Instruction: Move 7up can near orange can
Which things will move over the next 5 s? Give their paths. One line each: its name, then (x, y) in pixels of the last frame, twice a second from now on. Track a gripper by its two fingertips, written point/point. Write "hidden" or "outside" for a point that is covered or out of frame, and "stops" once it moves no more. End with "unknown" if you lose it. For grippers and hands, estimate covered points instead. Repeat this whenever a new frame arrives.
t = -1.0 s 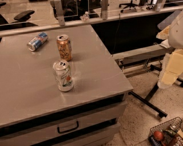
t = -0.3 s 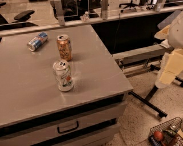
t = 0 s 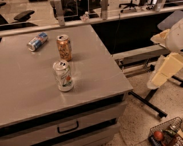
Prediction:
white 7up can: (63, 76) (63, 76) (63, 76) (63, 76) (63, 76) (63, 76) (63, 76) (63, 76) (63, 76) (67, 75) (79, 74)
robot gripper: (150, 86)/(152, 39) (131, 86)/(139, 41) (114, 87)/(124, 40) (102, 90)/(115, 43) (91, 92)/(106, 47) (72, 97)/(87, 52) (63, 98)/(79, 56) (58, 95)/(74, 58) (52, 90)/(66, 61) (57, 82)/(69, 63) (69, 76)/(82, 63)

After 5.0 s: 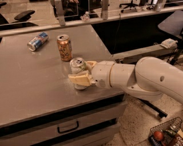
white 7up can: (79, 74) (94, 68) (97, 60) (92, 54) (83, 51) (82, 52) (81, 50) (81, 49) stops
robot gripper: (69, 76)/(82, 63) (84, 68)/(98, 59) (87, 60)/(101, 52) (82, 55)/(96, 46) (73, 53)/(86, 43) (73, 53)/(85, 43) (73, 52)/(85, 43) (72, 50)/(84, 42) (71, 49)/(84, 41) (66, 55)/(91, 37) (69, 60)/(97, 37)

